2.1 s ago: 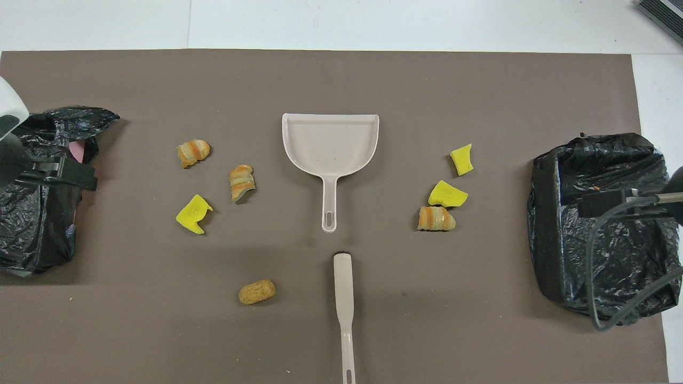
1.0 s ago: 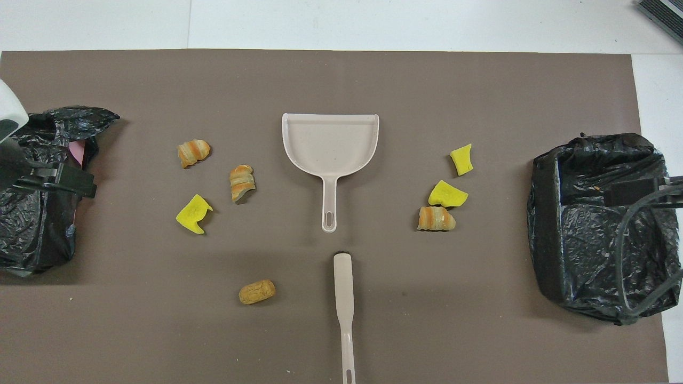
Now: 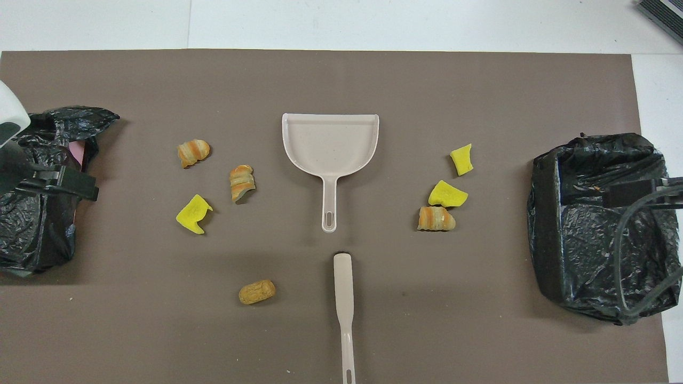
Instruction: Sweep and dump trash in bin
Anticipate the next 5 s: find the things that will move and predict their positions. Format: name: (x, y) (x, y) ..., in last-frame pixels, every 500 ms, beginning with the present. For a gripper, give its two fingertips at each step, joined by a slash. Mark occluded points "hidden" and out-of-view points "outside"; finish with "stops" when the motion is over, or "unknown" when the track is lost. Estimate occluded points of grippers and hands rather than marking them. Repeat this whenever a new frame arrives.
beige hand brush: (345, 318) (345, 318) (345, 318) (345, 318) (345, 318) (345, 318) (345, 318) (323, 318) (297, 322) (288, 323) (261, 313)
robot's left gripper: (91, 193)/(34, 190) (125, 213)/(70, 206) (198, 232)/(147, 225) (272, 267)/(224, 259) (335, 305)/(291, 297) (366, 334)/(325, 327) (355, 334)/(338, 331) (327, 334)/(316, 333) (295, 344)/(283, 344) (278, 352)/(267, 350) (238, 296)/(228, 293)
robot's right gripper: (672, 199)/(607, 199) (672, 199)/(607, 199) (671, 200)/(607, 200) (671, 200)/(606, 201) (671, 200)/(606, 201) (671, 200)/(606, 201) (671, 201)/(607, 201) (671, 201)/(606, 202) (617, 196)/(556, 200) (490, 182)/(439, 185) (426, 185)/(381, 187)

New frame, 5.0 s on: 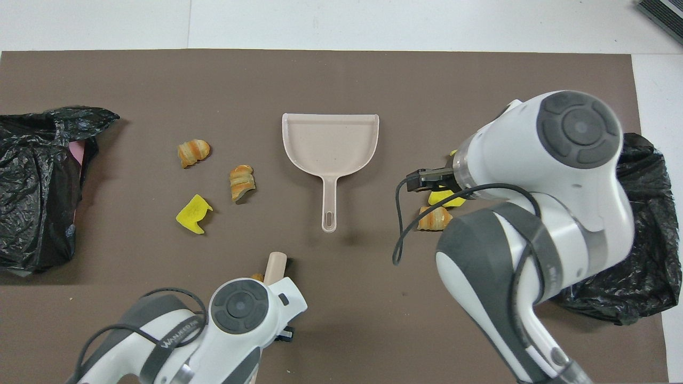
beige dustpan: (330, 163) (330, 163) (330, 163) (329, 162) (343, 147) (345, 174) (320, 199) (306, 211) (299, 225) (297, 223) (295, 219)
beige hand brush: (265, 318) (228, 264) (204, 241) (201, 322) (209, 321) (191, 269) (192, 235) (189, 222) (164, 210) (139, 214) (159, 211)
striped croissant piece: (242, 182) (242, 182) (236, 167) stops
notched yellow sponge scrap: (193, 213) (193, 213) hidden (193, 213) (193, 213) (191, 196) (189, 185) (189, 183) (189, 183) (189, 183) (201, 187)
brown bread nugget: (251, 288) (230, 282) (225, 278) (225, 278) (225, 278) (205, 236) (196, 212) (196, 207) (199, 209) (197, 209) (206, 214)
robot's left gripper: (241, 300)/(231, 297) (219, 254)/(209, 252) (189, 276)/(179, 271) (192, 333)/(184, 324) (204, 342)/(197, 333) (179, 286)/(172, 279) (185, 245)/(177, 239) (180, 230)/(171, 225) (142, 232)/(131, 229) (144, 223)/(134, 223) (173, 221)/(163, 220)
robot's right gripper: (431, 184)/(385, 186) (359, 200)/(318, 203) (349, 194)/(312, 196) (340, 198)/(327, 200) (376, 187)/(364, 193) (400, 194)/(393, 206) (361, 217)/(356, 229) (351, 232)/(346, 245) (345, 237)/(340, 250) (341, 233)/(336, 246) (341, 233)/(336, 246)

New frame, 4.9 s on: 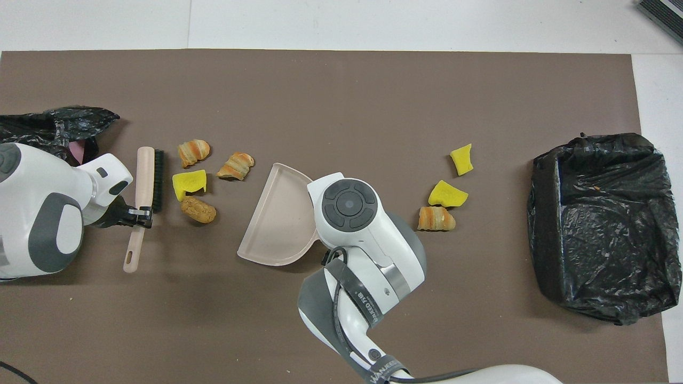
beige dustpan: (295, 219) (295, 219) (295, 219) (295, 219) (295, 219) (295, 219) (295, 219) (294, 218) (313, 208) (386, 196) (541, 200)
beige hand brush: (142, 208) (211, 221) (252, 245) (249, 246) (229, 228) (213, 208) (218, 220) (209, 223) (198, 220) (212, 231) (257, 270)
striped croissant piece: (193, 153) (229, 154) (244, 178) (244, 180) (249, 181) (248, 182) (266, 207) (279, 223) (298, 215) (367, 205) (511, 209)
striped croissant piece: (236, 166) (245, 168) (266, 171) (266, 173) (266, 174) (266, 174) (285, 189) (297, 197) (318, 188) (389, 175) (530, 177)
notched yellow sponge scrap: (189, 183) (241, 197) (291, 201) (294, 201) (296, 202) (296, 202) (300, 218) (303, 228) (324, 220) (399, 210) (547, 214)
brown bread nugget: (197, 209) (233, 229) (272, 249) (276, 248) (276, 247) (275, 246) (276, 248) (276, 249) (295, 242) (365, 235) (513, 240)
robot's left gripper: (160, 219)/(150, 219) (217, 234)/(206, 233) (263, 264)/(252, 262) (249, 255)/(238, 254) (213, 220)/(202, 217) (216, 225)/(208, 219) (231, 253)/(223, 246) (201, 234)/(191, 231) (202, 237)/(190, 236) (238, 257)/(227, 257) (289, 305)/(277, 306)
robot's right gripper: (341, 233)/(336, 246) (341, 233)/(336, 246) (341, 233)/(336, 246) (341, 233)/(336, 246) (341, 233)/(336, 246) (341, 233)/(336, 246) (341, 234)/(336, 246) (341, 233)/(336, 245) (376, 222)/(369, 236) (539, 210)/(534, 227) outside

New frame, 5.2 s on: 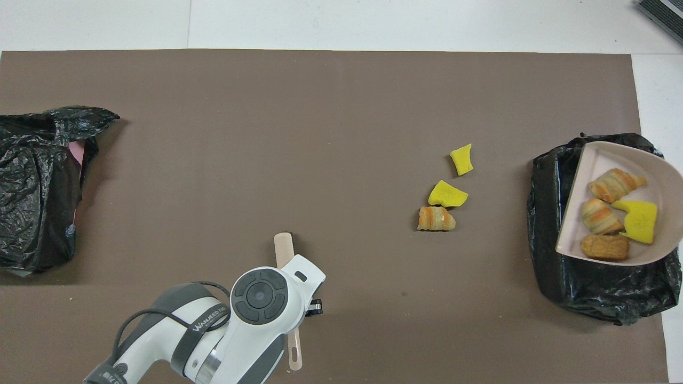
beige dustpan: (636, 207) (653, 233) (646, 233) (640, 233) (626, 233) (568, 221) (434, 168) (360, 149) (298, 137) (285, 145) (285, 147)
striped croissant piece: (601, 217) (611, 245) (586, 255) (576, 259) (576, 259) hidden hidden hidden (576, 261) stops
striped croissant piece: (617, 185) (618, 208) (591, 210) (586, 220) (582, 227) hidden hidden hidden (577, 234) stops
notched yellow sponge scrap: (637, 220) (640, 240) (608, 242) (596, 251) (592, 254) hidden hidden hidden (596, 256) stops
brown bread nugget: (605, 246) (616, 273) (599, 279) (600, 280) (601, 281) hidden hidden hidden (603, 279) stops
robot's left gripper: (299, 311)/(288, 312) (297, 295)/(274, 299) (265, 239)/(224, 245) (194, 198)/(150, 201) (126, 178)/(75, 178) (105, 173)/(49, 172) (102, 174)/(45, 173) (85, 173)/(27, 174) (89, 175)/(31, 175) (89, 183)/(32, 182) (110, 186)/(55, 183)
robot's right gripper: outside outside outside outside outside (599, 248)/(584, 261) (454, 218)/(437, 222) (336, 173)/(321, 173) (302, 174)/(288, 174) (296, 182)/(281, 182) (322, 187)/(278, 189)

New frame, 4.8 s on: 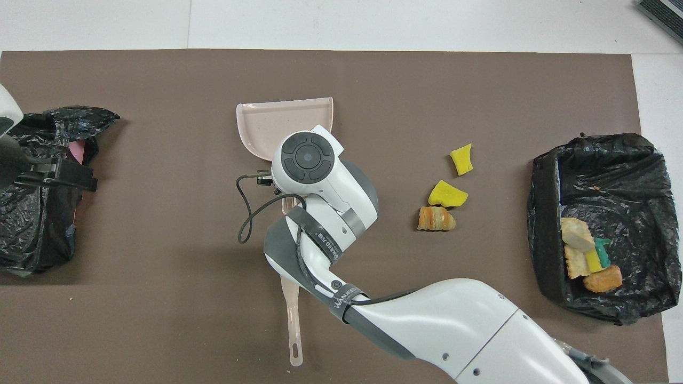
beige dustpan: (285, 147) (285, 147) (285, 147) (285, 147) (285, 147) (285, 147) (285, 147) (285, 147) (285, 147) (261, 117) (233, 110)
beige hand brush: (290, 297) (290, 297) (290, 297) (290, 297) (290, 297) (293, 292) (334, 275) (402, 248) (472, 222) (493, 199) (437, 222)
small yellow sponge scrap: (462, 159) (462, 159) (462, 159) (462, 159) (462, 159) (462, 159) (462, 159) (462, 159) (462, 159) (462, 159) (408, 182)
yellow sponge wedge: (447, 194) (447, 194) (447, 194) (447, 194) (447, 194) (447, 194) (447, 194) (447, 194) (447, 194) (447, 194) (405, 213)
striped croissant piece: (435, 219) (435, 219) (435, 219) (435, 219) (435, 219) (435, 219) (435, 219) (435, 219) (435, 219) (435, 219) (414, 238)
robot's left gripper: (98, 186)/(41, 184) (142, 185)/(89, 181) (213, 176)/(165, 176) (268, 166)/(225, 170) (295, 170)/(253, 174) (302, 173)/(262, 177) (308, 181)/(277, 185) (300, 185)/(281, 187) (292, 183)/(279, 184) (252, 168)/(238, 165) (190, 161)/(178, 152)
robot's right gripper: (312, 181)/(280, 182) (319, 233)/(273, 236) (315, 324)/(272, 335) (316, 332)/(276, 346) (308, 325)/(280, 337) (309, 316)/(298, 321) (349, 301)/(337, 306) (434, 274)/(421, 277) (515, 234)/(502, 236) (512, 220)/(500, 222) (448, 248)/(436, 250)

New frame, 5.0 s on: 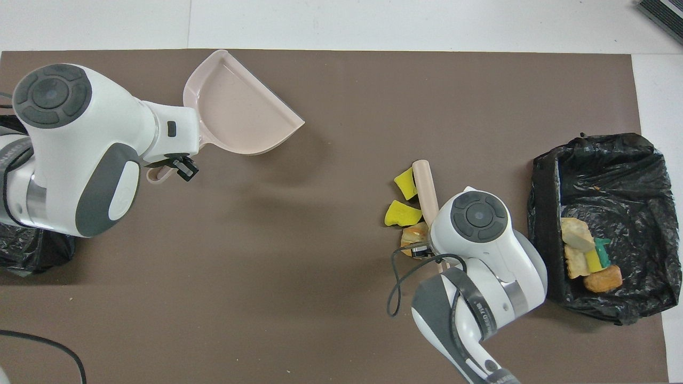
beige dustpan: (232, 110) (232, 125) (245, 150) (287, 209) (307, 226) (307, 225) (306, 221) (300, 219) (292, 216) (269, 202) (214, 167)
beige hand brush: (434, 223) (445, 228) (444, 235) (406, 251) (358, 252) (398, 230) (394, 224) (351, 245) (378, 239) (374, 253) (342, 294)
small yellow sponge scrap: (406, 183) (406, 183) (406, 183) (399, 183) (381, 182) (378, 184) (367, 192) (323, 215) (310, 215) (288, 201) (233, 167)
yellow sponge wedge: (402, 214) (402, 214) (401, 214) (378, 211) (327, 206) (330, 201) (328, 197) (303, 202) (286, 198) (263, 185) (207, 152)
striped croissant piece: (413, 239) (413, 239) (412, 240) (388, 245) (338, 258) (353, 258) (354, 255) (338, 254) (328, 249) (305, 236) (249, 207)
robot's left gripper: (188, 162)/(176, 152) (178, 179)/(172, 165) (217, 212)/(215, 199) (253, 229)/(253, 215) (254, 230)/(254, 217) (254, 232)/(254, 218) (255, 235)/(253, 221) (253, 237)/(250, 224) (238, 231)/(236, 217) (205, 206)/(203, 193) (141, 184)/(139, 169)
robot's right gripper: (446, 249)/(434, 251) (474, 264)/(461, 263) (448, 279)/(436, 278) (380, 287)/(368, 287) (359, 291)/(347, 290) (454, 232)/(442, 234) (408, 252)/(398, 256) (357, 287)/(346, 290) (396, 280)/(383, 282) (397, 309)/(383, 309) (346, 344)/(334, 345)

